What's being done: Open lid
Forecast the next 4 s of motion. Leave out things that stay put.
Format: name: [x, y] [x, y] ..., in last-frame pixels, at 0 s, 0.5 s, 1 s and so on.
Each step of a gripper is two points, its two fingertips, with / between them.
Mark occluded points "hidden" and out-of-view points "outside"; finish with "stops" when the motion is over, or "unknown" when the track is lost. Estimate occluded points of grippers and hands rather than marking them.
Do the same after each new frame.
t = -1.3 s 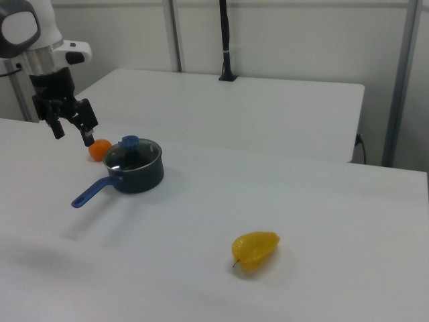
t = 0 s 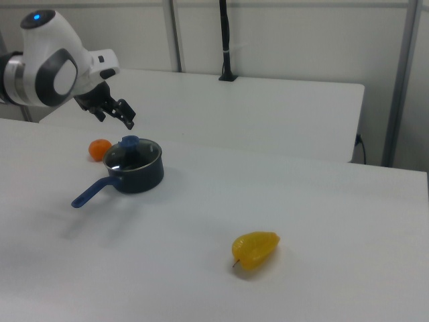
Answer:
glass lid with blue knob: [132, 154] [132, 154] [132, 154] [134, 154] [139, 155] [143, 155] [145, 172] [145, 201] [145, 229]
black robot gripper: [102, 121]/[130, 129] [112, 137]/[140, 142] [116, 143]/[139, 146] [120, 144]/[138, 147] [125, 144]/[143, 148] [131, 144]/[148, 149] [132, 161]/[150, 166] [132, 190]/[149, 196] [131, 219]/[148, 225]

